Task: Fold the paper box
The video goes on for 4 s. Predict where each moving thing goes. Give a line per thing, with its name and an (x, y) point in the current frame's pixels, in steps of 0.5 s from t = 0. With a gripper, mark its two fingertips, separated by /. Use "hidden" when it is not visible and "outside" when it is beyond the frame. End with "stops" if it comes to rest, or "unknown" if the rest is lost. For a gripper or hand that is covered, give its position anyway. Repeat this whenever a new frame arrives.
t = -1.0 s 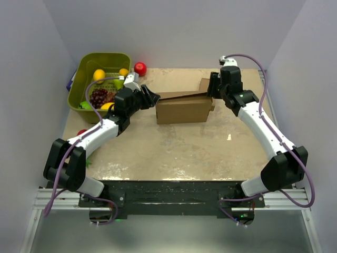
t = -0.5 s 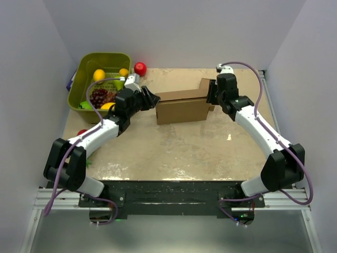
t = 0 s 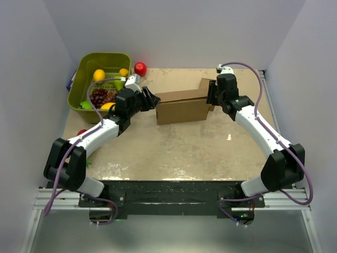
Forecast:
large brown cardboard box: (183, 107) (183, 107) (183, 107) (183, 107) (183, 107) (184, 107) (185, 115) (183, 129) (183, 129)
robot's left gripper: (152, 100)/(159, 99) (150, 100)/(159, 98) (149, 99)/(156, 98) (151, 99)/(156, 98) (151, 100)/(156, 99) (155, 100)/(160, 100) (154, 118)/(167, 120) (142, 111)/(158, 113) (109, 90)/(127, 89)
robot's right gripper: (209, 97)/(216, 97) (210, 90)/(218, 91) (211, 93)/(214, 93) (212, 94)/(213, 94) (212, 95)/(213, 95) (214, 97)/(216, 97) (208, 112)/(221, 113) (204, 110)/(221, 111) (237, 93)/(253, 99)

